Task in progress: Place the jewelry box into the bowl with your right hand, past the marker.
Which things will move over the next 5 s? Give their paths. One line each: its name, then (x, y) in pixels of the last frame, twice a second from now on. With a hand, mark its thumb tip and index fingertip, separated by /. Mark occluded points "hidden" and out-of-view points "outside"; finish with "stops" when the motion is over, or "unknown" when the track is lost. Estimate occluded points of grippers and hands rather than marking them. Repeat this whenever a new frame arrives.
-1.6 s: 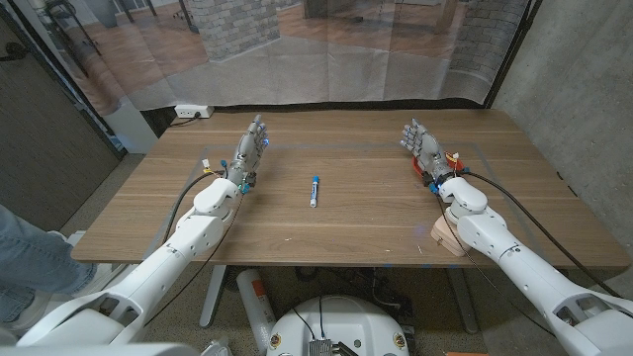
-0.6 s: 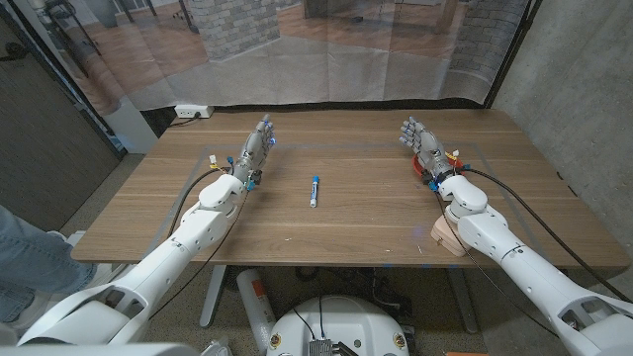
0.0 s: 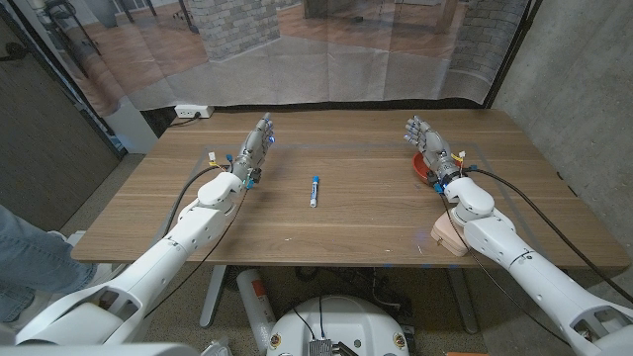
right robot hand: (420, 126)/(415, 117) (424, 125)/(418, 116) (427, 125)/(421, 116) (432, 126)/(426, 117) (437, 128)/(431, 119) (443, 131)/(436, 122) (450, 135)/(443, 125) (455, 139)/(448, 130) (459, 142)/(450, 134) (462, 147)/(452, 139) (466, 152)/(456, 144)

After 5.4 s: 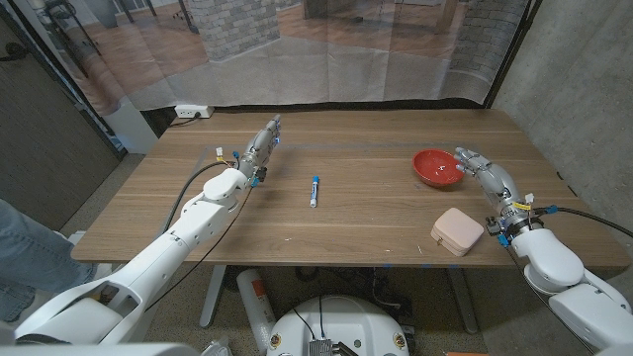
left robot hand: (274, 122)/(279, 115) (276, 122)/(280, 115) (277, 122)/(281, 115) (278, 122)/(283, 115) (281, 121)/(286, 115) (283, 120)/(288, 113) (285, 119)/(290, 112) stops
right robot hand: (467, 157)/(458, 148) (466, 161)/(456, 152) (465, 163)/(456, 155) (463, 170)/(456, 161) (461, 179)/(457, 169) (456, 186)/(457, 175) (451, 193)/(456, 180) (448, 200)/(455, 184) (441, 207)/(451, 188) (437, 213)/(449, 190) (435, 220)/(447, 192)

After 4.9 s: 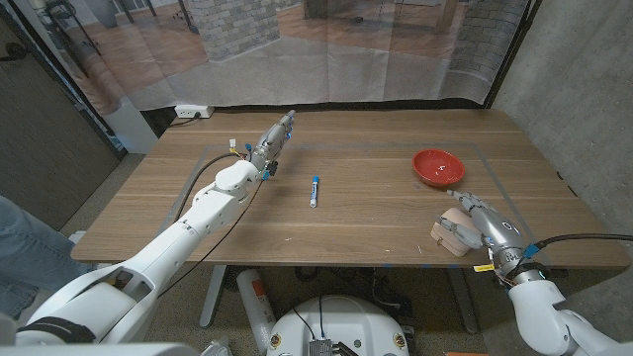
right robot hand: (435, 219)/(447, 192) (432, 224)/(448, 194) (431, 228)/(450, 196) (432, 231)/(451, 199) (433, 233)/(452, 202) (434, 234)/(454, 204) (436, 232)/(456, 203) (436, 231)/(455, 202) (436, 230)/(455, 201) (436, 228)/(455, 200) (436, 223)/(454, 195)

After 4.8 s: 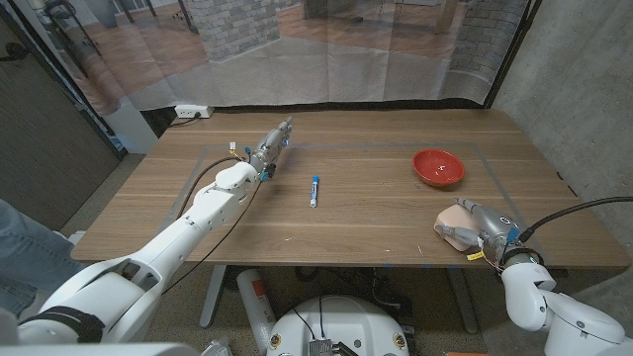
pink jewelry box: (460, 227) (459, 216) (458, 205) (455, 194) (451, 184) (446, 176) (441, 168) (438, 163) (436, 158) stops
left robot hand: (286, 123)/(291, 117) (284, 121)/(289, 115) (283, 119)/(288, 113) (281, 117)/(286, 111) (278, 117)/(283, 111) (274, 117)/(279, 111) (272, 117)/(277, 110) stops
right robot hand: (436, 227)/(455, 200) (435, 217)/(453, 189) (434, 207)/(452, 178) (431, 197)/(449, 167) (427, 187)/(445, 157) (424, 178)/(440, 148) (421, 171)/(436, 142) (419, 166)/(434, 138) (416, 162)/(432, 134) stops

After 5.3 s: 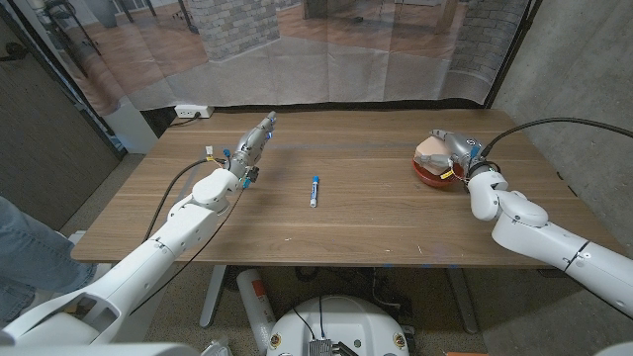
right robot hand: (414, 158)/(430, 132) (415, 162)/(432, 136) (418, 166)/(434, 141) (419, 168)/(434, 144) (420, 168)/(434, 144) (420, 166)/(436, 144) (420, 162)/(437, 143) (419, 159)/(438, 143) (419, 157)/(439, 141) (419, 152)/(439, 135) (418, 145)/(437, 127)

